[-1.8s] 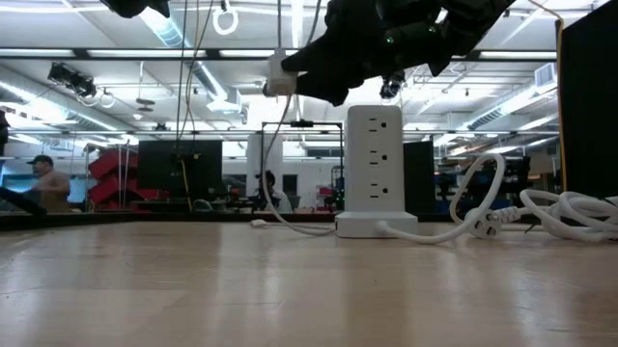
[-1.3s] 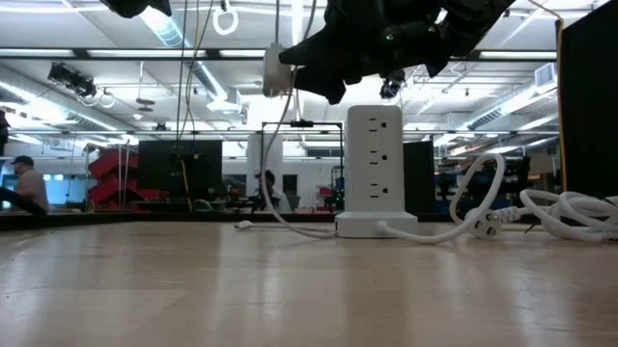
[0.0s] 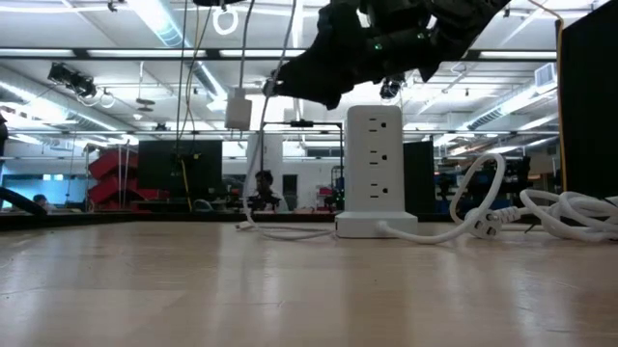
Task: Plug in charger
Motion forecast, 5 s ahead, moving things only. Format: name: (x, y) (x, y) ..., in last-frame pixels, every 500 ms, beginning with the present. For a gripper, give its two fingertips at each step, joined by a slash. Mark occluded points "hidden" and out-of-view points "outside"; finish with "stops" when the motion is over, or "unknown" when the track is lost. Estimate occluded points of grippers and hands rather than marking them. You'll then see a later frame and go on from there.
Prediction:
white charger plug: (238, 113) (233, 162) (226, 203) stops
white charging cable: (259, 140) (297, 148) (307, 164) (242, 198) (247, 198) (247, 198) (247, 198) (246, 198) (241, 197) stops
robot's left gripper: outside (276, 26)/(276, 26) (246, 86)/(246, 86) (250, 81)/(250, 81) (255, 71)/(255, 71) stops
robot's right gripper: (273, 78)/(274, 90) (281, 28)/(271, 46) outside (282, 30)/(280, 48) (307, 92)/(303, 105) (297, 106)/(293, 117) (304, 58)/(301, 69) (299, 174)/(294, 177) (358, 261)/(350, 259) (328, 227)/(324, 225) (356, 241)/(349, 239)

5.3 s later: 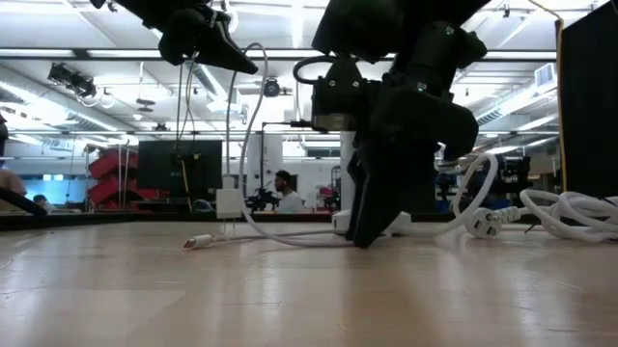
white charger plug: (229, 203) (231, 202) (230, 202) (231, 200) (233, 199) (234, 200) (222, 204) (220, 203) (225, 199) (226, 184) (225, 178)
white charging cable: (241, 196) (245, 196) (252, 196) (252, 195) (248, 191) (254, 187) (292, 171) (349, 189) (311, 231) (298, 222) (311, 199)
robot's left gripper: (256, 69)/(256, 69) (256, 69)/(256, 69) (256, 69)/(256, 69) (259, 61)/(259, 61) (259, 55)/(259, 55) (258, 58)/(258, 58) (243, 79)/(243, 79) (227, 65)/(227, 65) (246, 38)/(246, 38) (250, 24)/(250, 24) (250, 24)/(250, 24)
robot's right gripper: (365, 254)/(360, 251) (373, 261)/(373, 261) (359, 161)/(359, 161) (274, 141)/(275, 144) (238, 115)/(251, 131) (248, 128)/(249, 129) outside outside outside (253, 45)/(260, 76) (261, 90)/(261, 93)

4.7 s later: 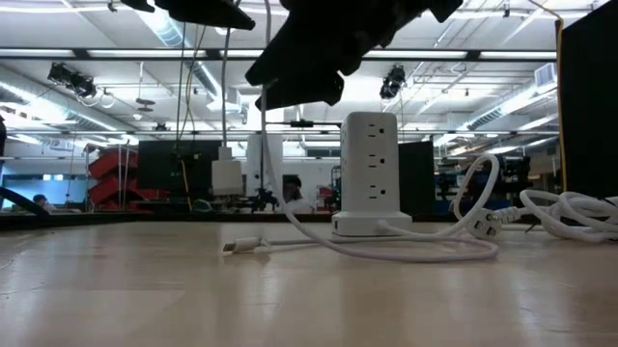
white charger plug: (227, 177) (223, 178) (220, 179) (216, 179) (208, 158) (199, 137) (224, 142) (193, 160) (200, 106) (218, 42) (216, 18)
white charging cable: (293, 218) (324, 187) (355, 156) (386, 125) (319, 143) (253, 161) (230, 172) (292, 139) (290, 134) (274, 138) (271, 143)
robot's left gripper: (251, 23)/(251, 23) (250, 24)/(250, 24) (243, 40)/(243, 40) outside outside outside outside (217, 3)/(217, 3) outside outside outside
robot's right gripper: (251, 82)/(259, 107) (253, 79)/(253, 79) outside outside outside outside/(236, 4) outside outside outside (243, 35)/(243, 37) (281, 10)/(281, 22)

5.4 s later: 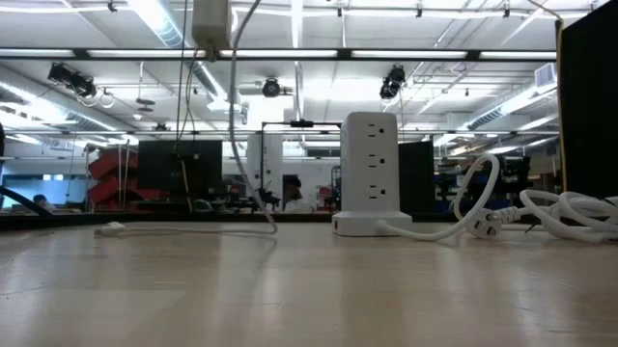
white charger plug: (211, 23) (191, 32) (184, 21) (198, 23) (210, 37) (245, 35) (289, 14) (319, 14) (331, 18) (340, 4) hidden
white charging cable: (237, 156) (207, 151) (179, 147) (149, 146) (157, 149) (205, 149) (228, 139) (223, 124) (251, 114) (262, 112) (262, 115)
robot's left gripper: outside outside outside outside outside outside outside (226, 19)/(226, 19) (234, 3)/(238, 4) (218, 27)/(217, 29) (251, 52)/(244, 49)
robot's right gripper: outside outside outside/(215, 27) (174, 11)/(182, 49) (185, 40)/(187, 56) (234, 48)/(234, 64) (274, 15)/(273, 32) (314, 17)/(314, 31) (324, 37)/(323, 51) outside/(329, 11) outside

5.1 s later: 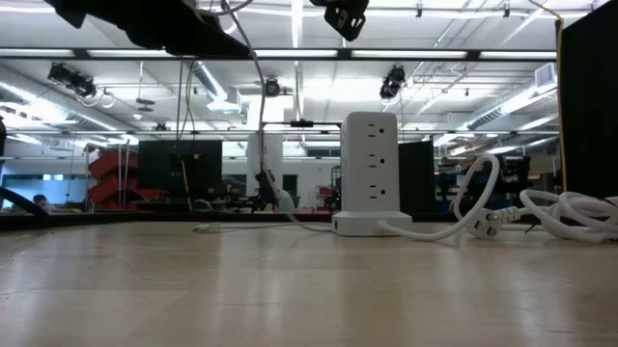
white charger plug: hidden hidden hidden (354, 9) (350, 26) (346, 42) (338, 46) (327, 26) (325, 29) (327, 51) (316, 59)
white charging cable: (262, 116) (243, 120) (225, 125) (207, 130) (228, 136) (248, 142) (235, 142) (210, 133) (202, 128) stops
robot's left gripper: (254, 54)/(245, 51) (271, 56)/(261, 53) (259, 64)/(259, 64) (206, 3)/(206, 3) (203, 34)/(205, 36) (206, 74)/(205, 79) (245, 39)/(240, 32) (279, 83)/(275, 81) (302, 52)/(299, 52) (306, 35)/(304, 36) (307, 25)/(306, 24)
robot's right gripper: outside outside outside (349, 9)/(344, 27) (324, 47)/(326, 54) (335, 70)/(339, 72) (327, 57)/(328, 63) (313, 40)/(314, 47) (317, 45)/(314, 56) (319, 54)/(316, 66) (315, 70)/(314, 79)

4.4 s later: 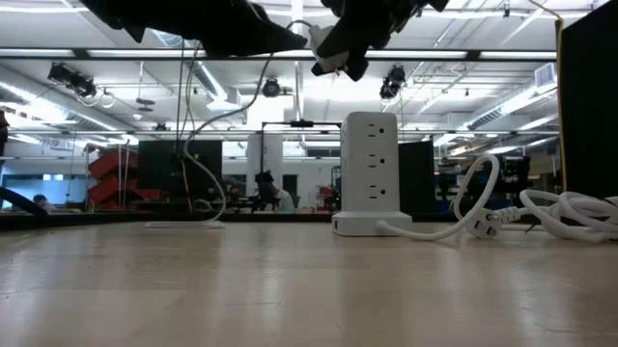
white charger plug: (329, 49) (319, 57) (307, 65) (294, 68) (292, 76) (285, 81) (273, 46) (258, 19) (279, 15) (295, 24) (296, 31)
white charging cable: (201, 128) (204, 131) (204, 134) (197, 135) (197, 138) (193, 141) (181, 133) (169, 132) (178, 138) (187, 143) (185, 144)
robot's left gripper: (305, 40)/(303, 41) (307, 27)/(306, 25) (305, 32)/(305, 32) (302, 45)/(302, 45) (301, 52)/(301, 52) (301, 47)/(301, 47) (280, 6)/(280, 6) outside outside outside outside
robot's right gripper: (320, 57)/(316, 68) (316, 70)/(315, 79) (294, 83)/(293, 89) (274, 70)/(275, 76) (280, 78)/(281, 84) (280, 69)/(282, 84) (287, 70)/(288, 81) (300, 28)/(299, 47) (282, 42)/(284, 59) (281, 30)/(284, 48) (283, 27)/(284, 35)

